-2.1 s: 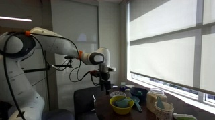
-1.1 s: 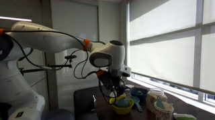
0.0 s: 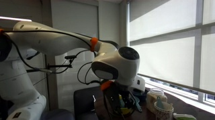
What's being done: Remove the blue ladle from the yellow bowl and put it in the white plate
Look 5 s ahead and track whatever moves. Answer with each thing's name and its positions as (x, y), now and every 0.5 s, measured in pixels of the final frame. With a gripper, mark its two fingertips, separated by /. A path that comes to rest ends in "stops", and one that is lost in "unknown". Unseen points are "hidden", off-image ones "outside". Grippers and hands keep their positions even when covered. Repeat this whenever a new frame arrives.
gripper: (126, 105)/(118, 93) (129, 105)/(121, 92) (131, 107)/(122, 94) (131, 104)/(123, 92) (134, 103)/(126, 92) (132, 102)/(126, 91) (130, 102)/(124, 92) (127, 101)/(123, 93) (129, 102)/(124, 95) (126, 100)/(124, 98) (126, 102)/(124, 98)

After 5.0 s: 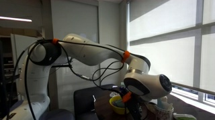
gripper: (126, 102)/(124, 98) (125, 100)/(123, 96) (129, 105)/(124, 94) (123, 105)/(120, 94) (121, 108)/(118, 95) (121, 109)/(115, 96) (122, 101)/(114, 93) (125, 103)/(117, 96) (124, 107)/(117, 101) (118, 105)/(117, 104) (111, 99)/(111, 98)

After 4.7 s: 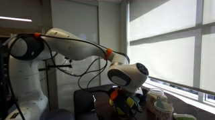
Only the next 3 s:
gripper: (116, 104)/(115, 103) (111, 96)/(111, 95) (112, 88)/(111, 87) (112, 88)/(111, 87) (114, 86)/(114, 85) (114, 85)/(113, 85) (113, 92)/(112, 89)

